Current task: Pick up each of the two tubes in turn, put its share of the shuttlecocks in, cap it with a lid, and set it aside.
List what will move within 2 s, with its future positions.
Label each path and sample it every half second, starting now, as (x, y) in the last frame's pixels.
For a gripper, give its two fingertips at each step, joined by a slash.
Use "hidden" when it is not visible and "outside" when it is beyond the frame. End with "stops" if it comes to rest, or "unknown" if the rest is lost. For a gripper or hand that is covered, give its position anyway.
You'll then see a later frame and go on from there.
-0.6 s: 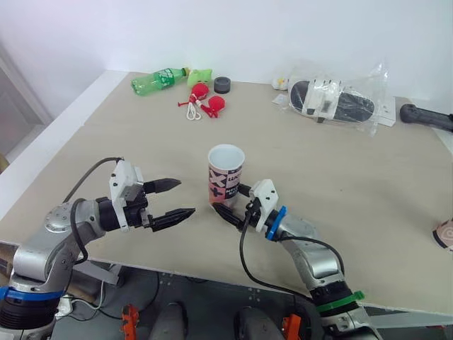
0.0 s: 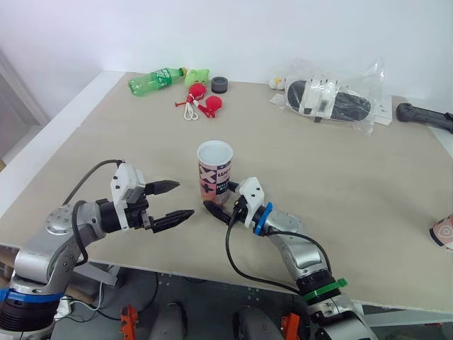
pink shuttlecock tube: (214, 174) (291, 158) (378, 160) (426, 187) (432, 200)
left gripper: (180, 184)/(195, 211) (205, 166)/(220, 192) (246, 151)/(259, 179) (273, 153)/(285, 184) (275, 157)/(286, 189)
right gripper: (203, 202)/(220, 181) (268, 181)/(290, 172) (344, 179)/(368, 178) (385, 202)/(410, 202) (389, 213)/(413, 213)

